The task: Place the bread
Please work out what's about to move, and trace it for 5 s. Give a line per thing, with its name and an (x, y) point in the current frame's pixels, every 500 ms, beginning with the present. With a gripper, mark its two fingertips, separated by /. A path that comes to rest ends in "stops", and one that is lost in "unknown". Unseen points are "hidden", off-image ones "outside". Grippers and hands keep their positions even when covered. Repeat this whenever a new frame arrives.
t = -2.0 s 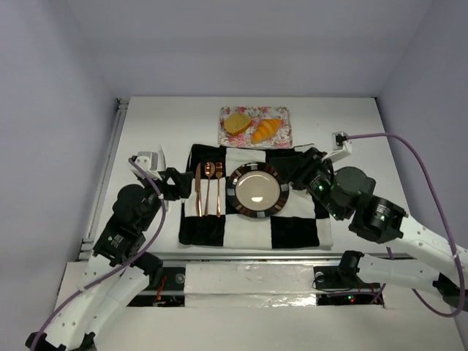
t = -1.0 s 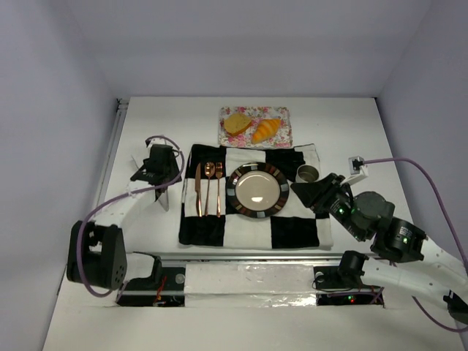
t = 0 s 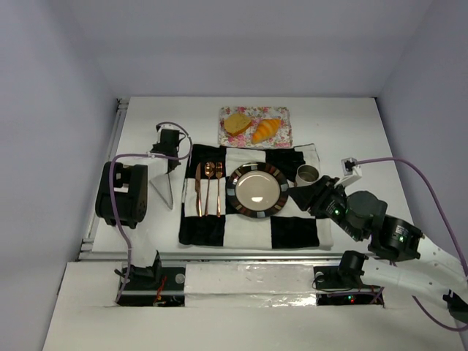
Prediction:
metal tongs: (159, 177) (162, 139) (203, 159) (223, 167) (223, 167) (225, 166) (236, 155) (248, 145) (262, 139) (268, 136) (270, 137)
robot's left gripper: (166, 162)/(167, 162) (171, 119)/(173, 119) (205, 140)/(205, 140) (225, 148)/(225, 149) (227, 148)/(226, 148) (226, 148)/(226, 148) (226, 148)/(222, 152) (226, 153)/(224, 159) (203, 158)/(219, 163) (193, 173)/(213, 179) (193, 173)/(212, 179)
robot's right gripper: (287, 188)/(293, 188) (265, 181)/(266, 181) (220, 174)/(235, 170) (203, 192)/(213, 188) (208, 200)/(211, 198) (213, 195)/(216, 194) (219, 188)/(222, 188) (225, 175)/(228, 175) (254, 159)/(260, 162) (265, 150)/(273, 154) (268, 148)/(277, 152)

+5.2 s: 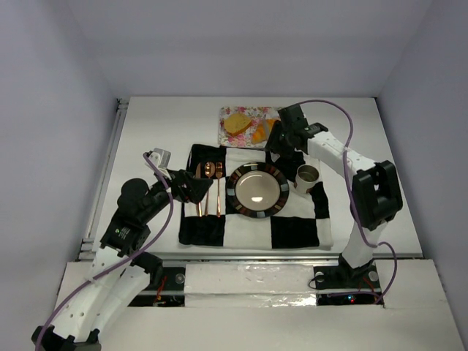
metal tongs: (270, 138) (272, 136) (273, 157) (269, 197) (267, 184) (260, 146) (252, 135) (251, 134) (264, 152) (289, 197) (301, 208)
orange croissant: (266, 130) (266, 124) (258, 142) (248, 185) (252, 188) stops
bread slice: (237, 124) (237, 124) (237, 124) (237, 124) (237, 124) (237, 124) (237, 124) (236, 122) (243, 139) (259, 181) (266, 199)
robot's right gripper: (266, 149)/(276, 153) (266, 150)/(272, 153) (271, 163)/(276, 164) (272, 219)/(278, 220) (270, 205)/(279, 206) (256, 160)/(263, 163) (247, 146)/(254, 150) (245, 148)/(248, 150) (262, 149)/(264, 150) (295, 217)/(297, 219) (295, 235)/(300, 238)

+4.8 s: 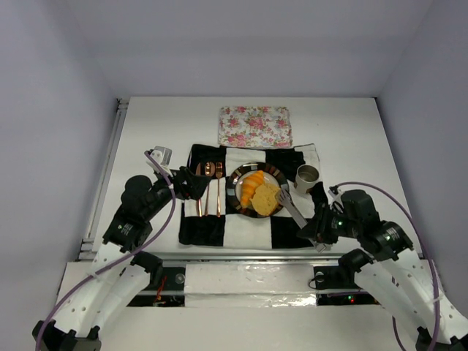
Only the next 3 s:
metal tongs: (300, 217) (302, 197) (295, 157) (344, 132) (339, 145) stops
robot's left gripper: (190, 172)/(210, 176) (191, 172)/(210, 177) (189, 171)/(209, 177) (189, 171)/(208, 178) (188, 171)/(207, 178) (189, 171)/(209, 178) (188, 159)/(208, 165)
robot's right gripper: (297, 235)/(299, 236) (298, 228)/(304, 231) (293, 173)/(297, 175) (333, 143)/(338, 145) (333, 157)/(348, 162) (340, 124)/(350, 131) (318, 172)/(318, 172)

